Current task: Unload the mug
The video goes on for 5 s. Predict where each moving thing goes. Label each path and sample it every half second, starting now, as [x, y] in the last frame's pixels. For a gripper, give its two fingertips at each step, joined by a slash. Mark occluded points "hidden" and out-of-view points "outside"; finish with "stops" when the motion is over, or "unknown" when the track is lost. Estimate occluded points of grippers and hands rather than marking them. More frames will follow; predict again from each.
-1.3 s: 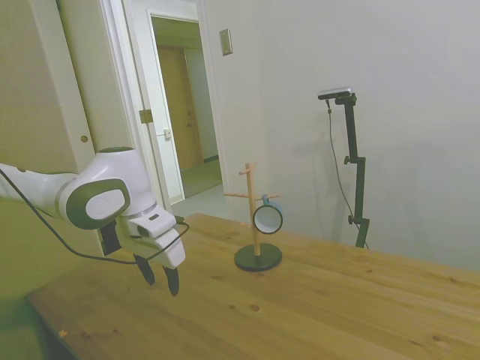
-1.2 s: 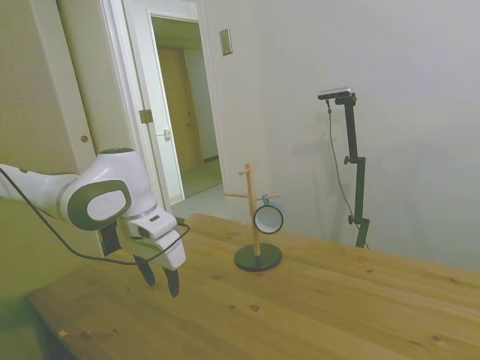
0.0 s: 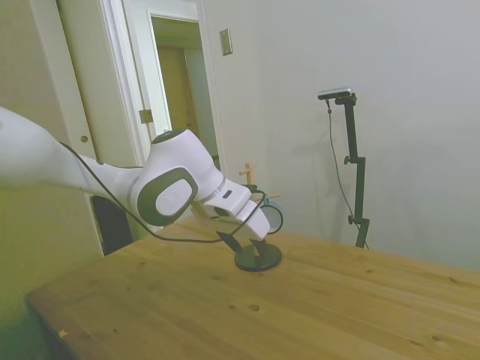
blue enamel mug: [269, 216] [269, 216] [269, 216] [268, 216] [268, 217] [268, 218] [272, 219] [282, 219] [291, 219] [260, 246] [229, 274]
gripper: [268, 257]/[244, 250] [295, 233]/[269, 228] [296, 226]/[272, 222] [296, 225]/[272, 222] [296, 224]/[274, 220] [285, 226]/[274, 225] [282, 222]/[280, 222] [283, 215]/[283, 215] [305, 220]/[305, 220] [321, 258]/[321, 258] [244, 277]/[244, 277]

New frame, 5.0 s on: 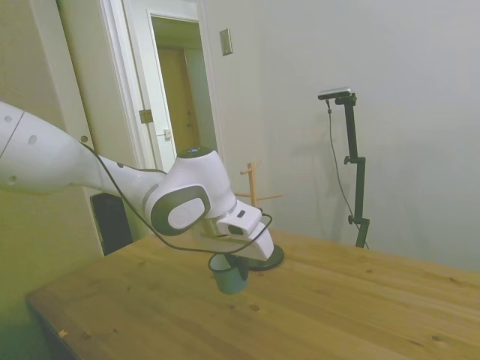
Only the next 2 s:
blue enamel mug: [229, 274] [217, 283] [217, 290] stops
gripper: [244, 277]/[244, 277] [231, 288]/[231, 288] [231, 295]/[231, 295] [232, 296]/[230, 295] [240, 288]/[226, 283]

